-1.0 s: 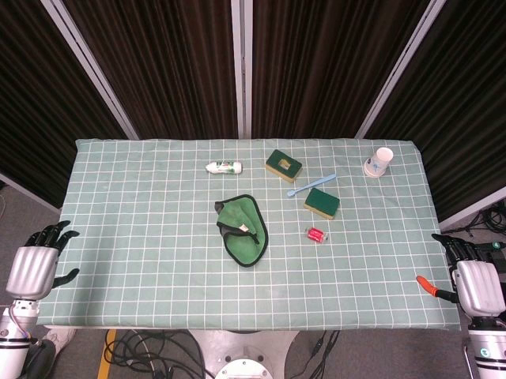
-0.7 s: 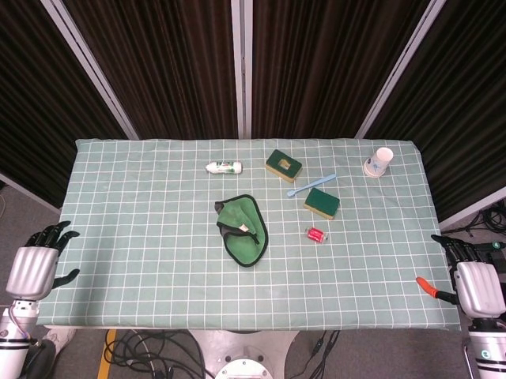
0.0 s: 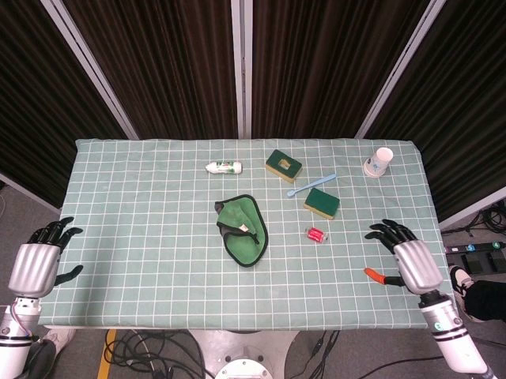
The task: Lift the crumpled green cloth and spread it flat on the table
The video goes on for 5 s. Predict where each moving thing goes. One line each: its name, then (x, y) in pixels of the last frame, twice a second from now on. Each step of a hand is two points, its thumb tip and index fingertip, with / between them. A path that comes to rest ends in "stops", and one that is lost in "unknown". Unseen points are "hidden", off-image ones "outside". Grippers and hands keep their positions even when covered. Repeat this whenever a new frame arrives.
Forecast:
green cloth with black trim: (243, 228) (243, 228) (243, 228) (244, 227) (244, 227) (245, 227) (244, 227) (254, 194) (235, 199) (211, 196) (207, 196)
left robot hand: (82, 267)/(82, 231) (82, 265)/(81, 229) (77, 266)/(77, 230) (76, 267)/(74, 231) (77, 266)/(75, 231) (76, 268)/(74, 232) (88, 261)/(87, 225) (131, 238)/(129, 202) (157, 223)/(154, 195) (171, 208)/(167, 196) (179, 226)/(175, 196)
right robot hand: (365, 270)/(365, 237) (293, 256)/(284, 230) (255, 243)/(247, 220) (249, 235)/(245, 217) (252, 228)/(249, 213) (250, 222)/(251, 214) (249, 210)/(250, 203) (253, 171)/(255, 163) (231, 170)/(231, 162) (199, 166)/(199, 158) (193, 167)/(193, 159)

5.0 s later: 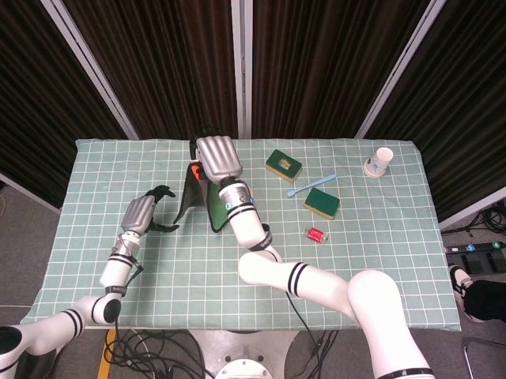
green cloth with black trim: (207, 196) (209, 197) (217, 198) (223, 190) (216, 181) (210, 192) (216, 216) (224, 228) (229, 235) (231, 239) (232, 242)
left robot hand: (179, 226)/(175, 196) (179, 221)/(172, 205) (168, 212)/(162, 209) (158, 192)/(151, 193) (156, 177)/(150, 178) (164, 205)/(160, 204) (173, 242)/(171, 238) (178, 260)/(178, 254) (189, 271)/(187, 249) (192, 267)/(189, 235) (172, 259)/(169, 225)
right robot hand: (193, 167)/(193, 159) (196, 169)/(195, 161) (214, 176)/(215, 167) (239, 171)/(241, 162) (241, 163)/(242, 155) (238, 193)/(237, 185) (244, 235)/(241, 228) (254, 258)/(250, 252) (260, 272)/(255, 267) (263, 282)/(258, 270) (283, 289)/(271, 249)

